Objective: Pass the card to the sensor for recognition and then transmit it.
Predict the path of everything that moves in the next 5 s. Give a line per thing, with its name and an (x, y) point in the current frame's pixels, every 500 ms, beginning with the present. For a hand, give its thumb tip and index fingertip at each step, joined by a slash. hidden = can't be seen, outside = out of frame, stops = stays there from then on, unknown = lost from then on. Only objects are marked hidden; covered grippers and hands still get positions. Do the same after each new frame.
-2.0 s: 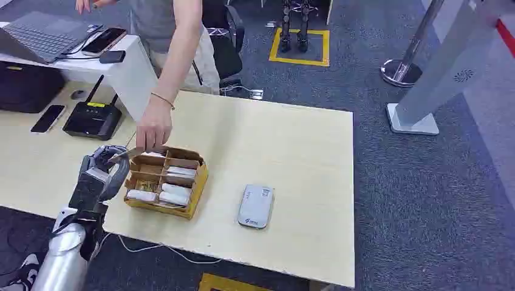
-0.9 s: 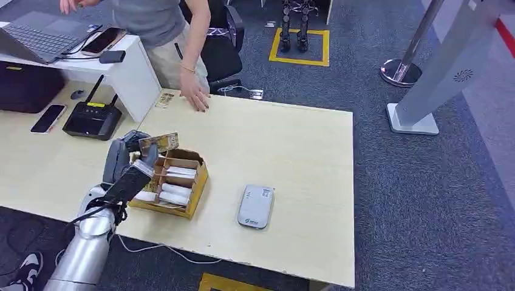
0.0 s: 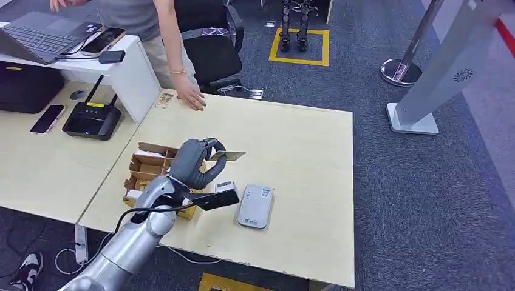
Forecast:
gold printed card: (228, 156) (244, 177) (248, 188) (253, 199) (246, 186) (195, 120) (145, 100) (111, 91) (161, 100) (187, 105) (190, 105)
robot hand: (223, 158)/(221, 150) (244, 180)/(245, 172) (249, 193)/(253, 184) (258, 203)/(262, 193) (249, 189)/(250, 179) (191, 122)/(185, 114) (141, 104)/(132, 95) (110, 98)/(96, 90) (115, 109)/(79, 78) (85, 139)/(38, 91) (60, 168)/(21, 116)
human hand on the right: (178, 97)/(196, 110) (178, 97)/(196, 110) (177, 97)/(196, 110) (177, 97)/(196, 110) (177, 98)/(196, 110) (172, 98)/(189, 109) (144, 88)/(153, 97) (121, 83)/(126, 91) (168, 90)/(171, 95) (187, 97)/(193, 101) (185, 99)/(196, 106)

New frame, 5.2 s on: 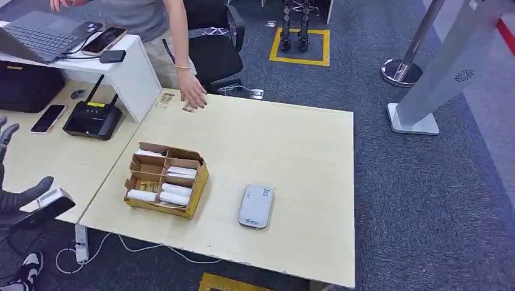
robot hand: (52, 179)/(17, 126) (120, 206)/(109, 157) (121, 212)/(116, 163) (125, 217)/(126, 169) (139, 218)/(144, 171) (153, 219)/(162, 173) (160, 220)/(171, 177) (162, 220)/(175, 182) (164, 220)/(178, 187) (160, 211)/(171, 184) (150, 195)/(157, 177)

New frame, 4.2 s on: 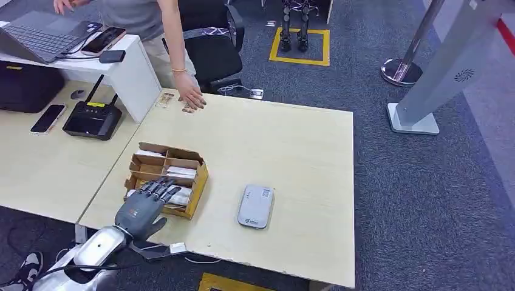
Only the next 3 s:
yellow-green printed card: hidden hidden (150, 176) (148, 159) (137, 143) (139, 125) (149, 108)
robot hand: (165, 220)/(179, 189) (156, 204)/(165, 182) (147, 188)/(151, 174) (140, 165)/(146, 157) (130, 149)/(136, 142) (126, 133)/(135, 122) (127, 118)/(139, 97)
human hand on the left: (73, 7)/(63, 14) (74, 8)/(64, 14) (75, 9)/(65, 15) (73, 9)/(63, 15) (82, 7)/(71, 14) (89, 8)/(79, 14) (96, 10)/(86, 15)
human hand on the right: (179, 100)/(196, 109) (180, 100)/(196, 109) (181, 100)/(196, 109) (179, 100)/(195, 110) (156, 108)/(160, 126) (153, 108)/(152, 125) (162, 104)/(161, 113)

